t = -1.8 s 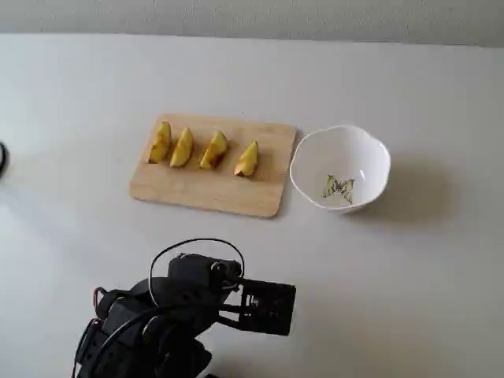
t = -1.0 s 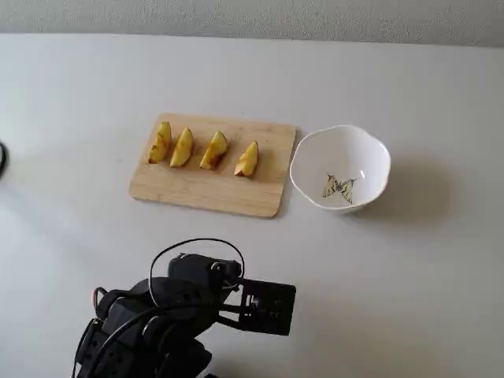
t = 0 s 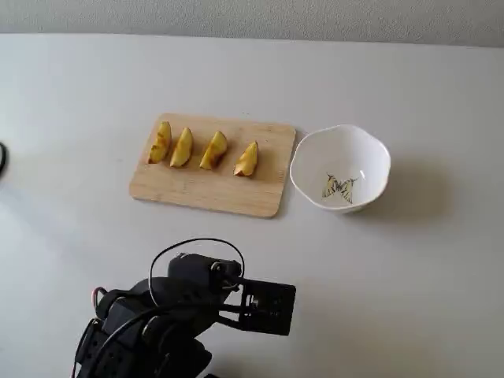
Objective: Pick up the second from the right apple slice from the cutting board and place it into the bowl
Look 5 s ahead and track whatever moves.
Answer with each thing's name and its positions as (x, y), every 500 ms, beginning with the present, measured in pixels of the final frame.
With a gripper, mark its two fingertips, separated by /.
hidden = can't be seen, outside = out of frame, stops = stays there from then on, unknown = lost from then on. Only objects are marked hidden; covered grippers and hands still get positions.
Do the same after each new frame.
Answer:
apple slice: (214, 150) (214, 150) (214, 150) (214, 150) (214, 150) (215, 151) (218, 154) (202, 143) (289, 134) (357, 132) (353, 152)
black robot gripper: (211, 313)/(205, 310) (220, 316)/(213, 311) (212, 245)/(202, 237) (213, 183)/(198, 172) (225, 156)/(204, 142) (229, 162)/(209, 146) (227, 161)/(213, 147) (212, 150)/(198, 136) (291, 146)/(287, 125) (353, 142)/(357, 115) (344, 136)/(348, 109)

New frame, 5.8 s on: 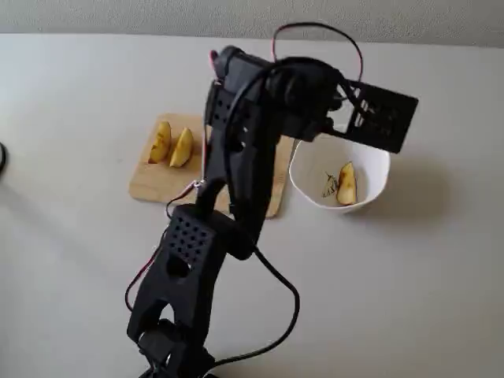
black robot gripper: (329, 128)/(335, 101) (222, 69)/(223, 49) outside (186, 205)/(178, 191) (200, 248)/(194, 237) (214, 290)/(209, 283) stops

